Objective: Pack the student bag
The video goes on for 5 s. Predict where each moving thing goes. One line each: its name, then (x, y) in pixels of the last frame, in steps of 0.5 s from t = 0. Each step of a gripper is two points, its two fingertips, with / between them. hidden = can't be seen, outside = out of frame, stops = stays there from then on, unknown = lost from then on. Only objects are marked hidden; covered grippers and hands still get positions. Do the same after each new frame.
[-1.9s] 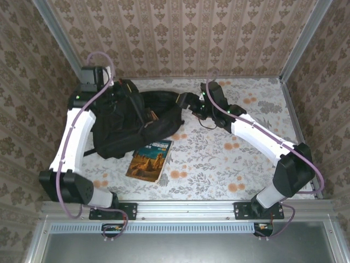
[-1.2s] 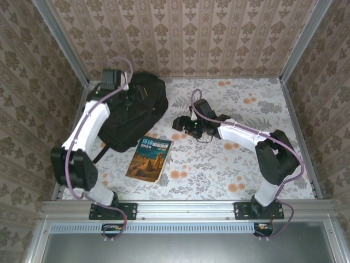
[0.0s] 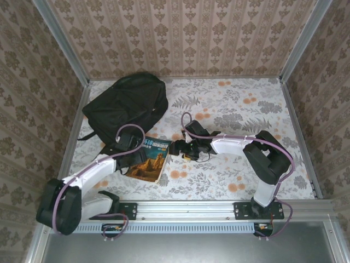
teal and orange book: (149, 159) (153, 158) (171, 153) (180, 139) (189, 126) (191, 119) (192, 120) (185, 122) (174, 126) (177, 129) (182, 132)
robot's left gripper: (128, 160)/(142, 156) (138, 159)/(151, 156) (155, 155)/(167, 153) (158, 157)/(170, 156) (158, 145)/(168, 138) (173, 134)/(178, 128) (182, 126)/(183, 125) (163, 120)/(164, 120) (159, 128)/(160, 129) (165, 128)/(165, 128) (170, 132)/(170, 133)
robot's right gripper: (170, 153)/(182, 157) (170, 153)/(181, 157) (174, 148)/(180, 154) (179, 149)/(180, 150) (191, 129)/(191, 131) (195, 120)/(195, 122) (197, 121)/(197, 122) (204, 122)/(213, 133) (207, 120)/(219, 124) (198, 118)/(205, 121) (198, 114)/(199, 116)

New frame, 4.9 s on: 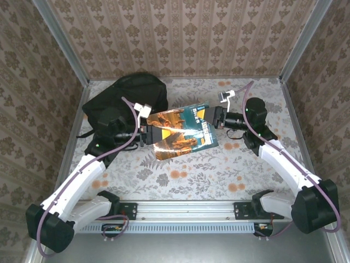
black backpack: (126, 111) (126, 111) (126, 111) (126, 111) (126, 111) (126, 111) (128, 110) (147, 116) (171, 127) (179, 132) (178, 131)
teal and orange book: (182, 131) (182, 134) (181, 136) (198, 130) (215, 136) (222, 143) (223, 145) (236, 145) (243, 146) stops
robot's left gripper: (169, 132)/(170, 132) (169, 134)/(170, 134) (167, 135)/(168, 136) (150, 125)/(159, 125) (140, 98)/(155, 94) (161, 98)/(173, 99) (169, 104)/(175, 105) (182, 118)/(185, 119) (192, 154)/(198, 159) (196, 143)/(208, 155) (204, 146)/(215, 160)
robot's right gripper: (197, 114)/(199, 117) (199, 119)/(200, 119) (195, 126)/(195, 127) (208, 123)/(209, 124) (226, 132)/(228, 133) (231, 138)/(233, 139) (233, 142)/(235, 143) (240, 145)/(242, 146) (252, 143)/(253, 144) stops

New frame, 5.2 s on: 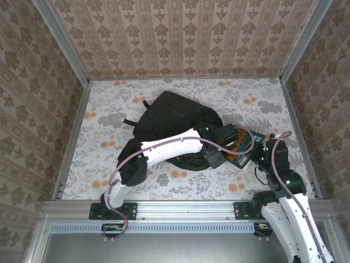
black backpack: (178, 131) (176, 130) (173, 128) (170, 126) (172, 127) (173, 127) (173, 127) (173, 127) (171, 126) stops
teal and orange book: (244, 147) (240, 147) (235, 147) (231, 147) (234, 144) (236, 133) (218, 131) (207, 121) (205, 121) (206, 125) (204, 127)
robot's left gripper: (205, 147)/(215, 161) (201, 145)/(207, 154) (194, 138)/(196, 140) (193, 141)/(193, 141) (193, 139)/(193, 139) (183, 123)/(183, 123) (183, 123)/(184, 123) (181, 118)/(191, 119) (177, 114)/(188, 116) (178, 114)/(178, 114) (176, 111)/(176, 111)
robot's right gripper: (249, 145)/(251, 146) (249, 145)/(250, 146) (247, 146)/(248, 148) (240, 144)/(241, 145) (239, 144)/(241, 145) (247, 132)/(249, 133) (230, 128)/(231, 129) (216, 117)/(217, 118) (212, 118)/(213, 119) (215, 120)/(215, 121) (219, 129)/(220, 131)

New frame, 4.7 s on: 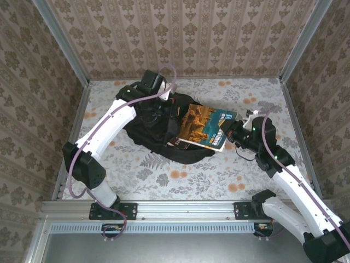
teal and orange book: (207, 127) (202, 127) (195, 127) (181, 123) (165, 115) (166, 117) (166, 121) (166, 123) hidden hidden hidden
robot's left gripper: (177, 113)/(178, 113) (177, 113)/(178, 113) (179, 113)/(179, 113) (179, 113)/(179, 113) (178, 111)/(179, 111) (176, 108)/(176, 108) (176, 110)/(177, 110) (180, 115)/(180, 115) (182, 127)/(184, 128) (162, 128)/(174, 131) (129, 145)/(143, 137)
robot's right gripper: (219, 124)/(220, 125) (216, 129)/(217, 130) (204, 122)/(205, 124) (194, 121)/(195, 123) (173, 112)/(176, 116) (179, 111)/(189, 118) (207, 117)/(220, 122) (202, 133)/(211, 136) (199, 141)/(206, 144) (214, 131)/(223, 134) (168, 153)/(174, 151)

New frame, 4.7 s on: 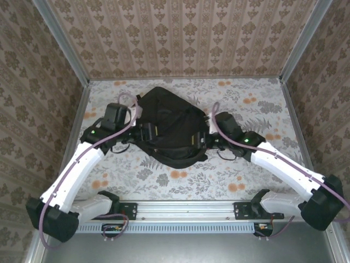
robot's left gripper: (143, 133)/(155, 131) (127, 149)/(140, 139) (128, 152)/(140, 142) (128, 152)/(140, 142) (133, 148)/(142, 141) (144, 144)/(146, 142) (143, 143)/(143, 142) stops
robot's right gripper: (194, 140)/(201, 140) (163, 157)/(168, 154) (162, 155)/(168, 153) (164, 157)/(164, 157) (165, 158)/(166, 158) (165, 159)/(165, 159) (168, 161)/(169, 161) (166, 159)/(172, 157) (162, 156)/(167, 156) (162, 157)/(167, 156) (160, 156)/(163, 156)

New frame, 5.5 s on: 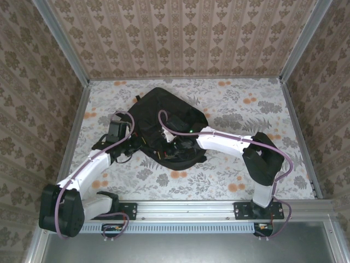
robot's left gripper: (143, 143)/(143, 143) (143, 143)/(143, 143) (143, 143)/(143, 143) (143, 142)/(143, 142) (140, 142)/(141, 142) (135, 130)/(143, 124) (128, 140)/(136, 133) (141, 146)/(145, 142) (144, 143)/(147, 140) (146, 145)/(149, 142) (146, 146)/(148, 143)
robot's right gripper: (161, 157)/(161, 157) (164, 158)/(164, 158) (168, 160)/(168, 160) (173, 161)/(173, 161) (176, 162)/(176, 162) (163, 161)/(163, 161) (153, 154)/(153, 154) stops

